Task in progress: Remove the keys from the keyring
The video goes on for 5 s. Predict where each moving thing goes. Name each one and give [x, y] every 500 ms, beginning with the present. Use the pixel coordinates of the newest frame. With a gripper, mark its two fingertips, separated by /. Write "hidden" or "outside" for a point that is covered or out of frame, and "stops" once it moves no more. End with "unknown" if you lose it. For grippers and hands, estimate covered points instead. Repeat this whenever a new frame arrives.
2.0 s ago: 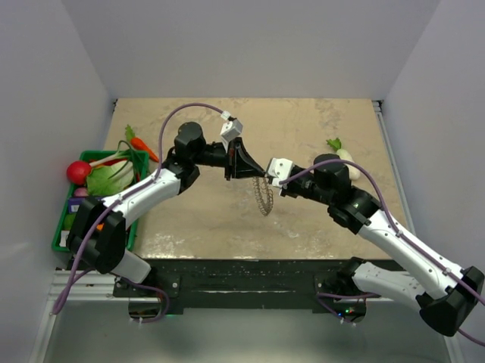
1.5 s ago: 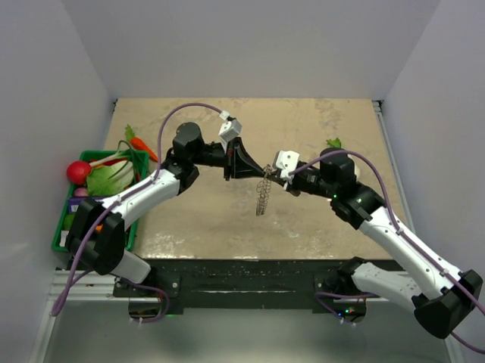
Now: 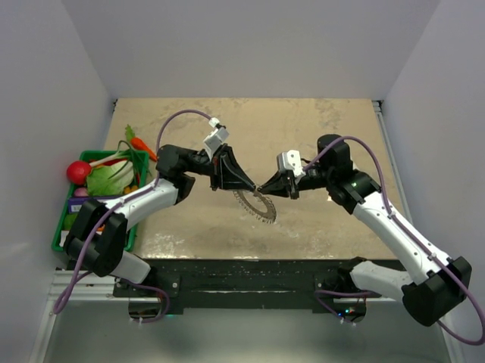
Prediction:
large metal keyring with wire loops: [255, 205] [255, 204] [255, 203] [261, 207] [260, 207] [259, 209] [256, 213] [251, 209] [260, 191] [267, 189] [263, 187]
robot's left gripper: [254, 187]/[254, 187] [255, 188]/[255, 188] [257, 190]/[257, 190] [262, 190]/[262, 190] [264, 191]/[264, 191] [261, 195]/[261, 195] [256, 193]/[256, 193] [254, 192]/[254, 192] [259, 182]/[259, 182] [264, 175]/[264, 175] [267, 168]/[267, 168]
robot's right gripper: [259, 189]/[259, 189] [259, 189]/[259, 189] [261, 189]/[261, 189] [266, 190]/[266, 190] [269, 195]/[269, 195] [267, 199]/[267, 199] [261, 199]/[261, 199] [256, 198]/[256, 198] [263, 178]/[263, 178] [270, 174]/[270, 174] [272, 161]/[272, 161]

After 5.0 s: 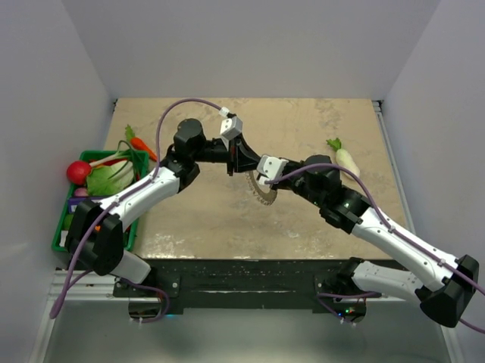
large metal keyring with wire loops: [262, 187] [264, 184] [266, 181] [266, 188] [266, 192] [266, 197] [270, 191] [269, 194] [271, 192] stops
key with blue head: hidden hidden hidden [268, 175] [270, 178] [273, 181] [274, 184] [277, 184] hidden [280, 182] hidden
robot's left gripper: [267, 167]/[267, 167] [264, 163]/[264, 163] [263, 162]/[263, 162] [262, 168]/[262, 168] [259, 175]/[259, 175] [263, 178]/[263, 178] [257, 189]/[257, 189] [262, 176]/[261, 185] [275, 179]/[275, 188] [276, 180]/[276, 180] [276, 180]/[276, 180]
robot's right gripper: [273, 159]/[273, 159] [272, 160]/[272, 159] [271, 160]/[271, 160] [268, 169]/[268, 169] [261, 178]/[261, 178] [267, 179]/[267, 179] [274, 180]/[274, 180] stops

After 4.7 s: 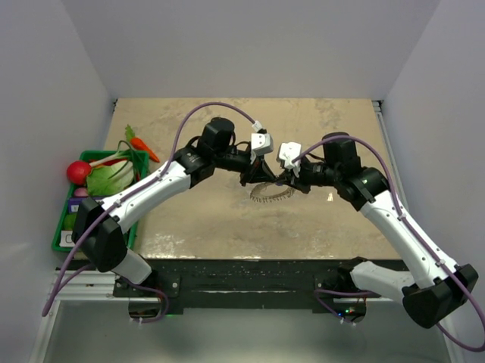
large metal keyring with wire loops: [272, 191] [274, 190] [275, 188] [281, 179] [282, 180] [286, 184] [287, 184] [281, 182] [278, 181] [276, 182] [274, 185]
robot's left gripper: [276, 179]/[276, 179] [276, 180]/[276, 180] [278, 179]/[278, 179] [278, 180]/[278, 182] [277, 157]/[281, 180] [282, 159]/[286, 179] [283, 156]/[287, 183] [278, 168]/[280, 194] [278, 180]/[279, 183] [271, 181]/[270, 185] [267, 186]/[266, 190]
robot's right gripper: [276, 179]/[276, 179] [277, 179]/[277, 179] [281, 175]/[281, 175] [293, 163]/[293, 163] [291, 165]/[291, 165] [293, 171]/[293, 171] [296, 174]/[296, 174] [289, 169]/[289, 169] [291, 174]/[291, 173] [293, 177]/[293, 177] [289, 181]/[289, 181]

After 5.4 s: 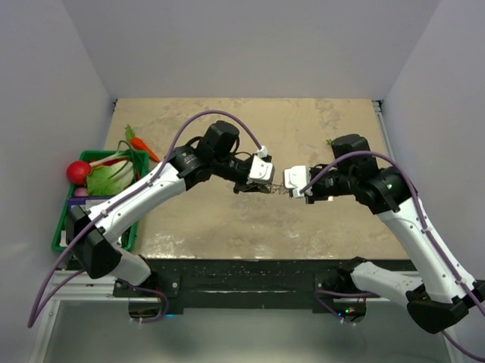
large metal keyring with wire loops: [273, 188] [271, 174] [267, 167] [267, 167] [267, 168] [267, 168] [267, 168] [267, 168] [265, 166] [267, 169] [267, 171]
robot's left gripper: [271, 187]/[270, 191] [274, 172]/[274, 175] [270, 163]/[271, 167] [269, 167]/[270, 170] stops
robot's right gripper: [293, 187]/[293, 187] [294, 174]/[294, 173] [285, 184]/[287, 172] [290, 164]/[293, 159] [286, 166]/[288, 160] [280, 172]/[281, 166] [283, 171]/[283, 165] [283, 168]/[283, 162] [282, 164]/[282, 159] [283, 160]/[284, 153] [282, 161]/[283, 155]

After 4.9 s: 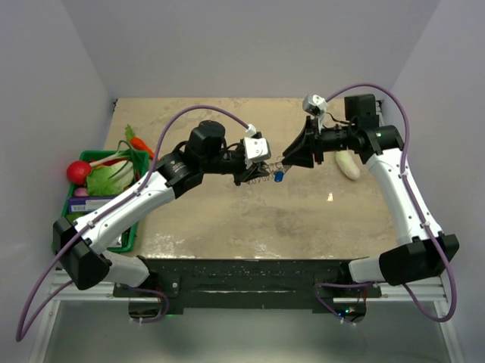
key with blue head: [280, 175] [281, 176] [281, 174] [279, 174] [279, 174] [279, 172] [282, 169] [287, 167] [291, 166] hidden hidden
robot's left gripper: [268, 168]/[269, 172] [268, 170]/[269, 174] [267, 168]/[268, 172] [267, 167]/[268, 171] [266, 167]/[267, 171] [265, 166]/[266, 169] [266, 166]/[267, 170] [266, 167]/[266, 170] [269, 165]/[269, 169] [273, 159]/[273, 163] [274, 163]/[275, 167]
robot's right gripper: [282, 161]/[283, 154] [283, 164]/[284, 156] [287, 183]/[288, 173] [277, 188]/[278, 178] [279, 186]/[281, 176] [275, 181]/[278, 170] [274, 170]/[275, 168] [280, 169]/[280, 168] [288, 159]/[288, 159] [294, 150]/[294, 149] [296, 157]/[296, 157]

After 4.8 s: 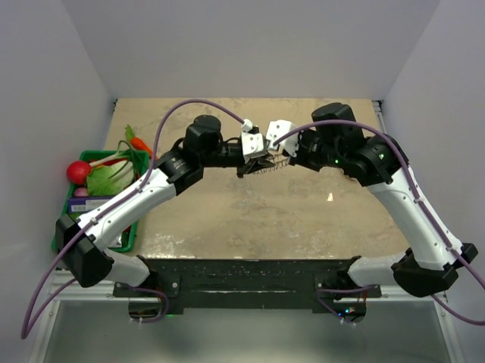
large metal keyring with wire loops: [269, 163] [268, 170] [264, 163] [260, 171] [258, 181] [256, 195] [266, 193] [292, 214] [267, 192] [271, 191] [273, 184]
robot's left gripper: [274, 160]/[275, 164] [273, 166]/[273, 170] [268, 156]/[269, 159] [265, 152]/[267, 155] [265, 178]/[265, 182] [262, 192]/[261, 196] [260, 183]/[259, 187] [253, 156]/[256, 182] [268, 160]/[268, 179] [274, 167]/[274, 181] [273, 163]/[274, 171]
robot's right gripper: [296, 153]/[296, 153] [295, 160]/[295, 160] [290, 155]/[290, 154] [289, 146]/[290, 146] [288, 175]/[288, 175] [281, 180]/[281, 180] [282, 182]/[282, 182] [286, 184]/[286, 184] [279, 176]/[279, 176] [277, 169]/[277, 169] [280, 165]/[280, 165]

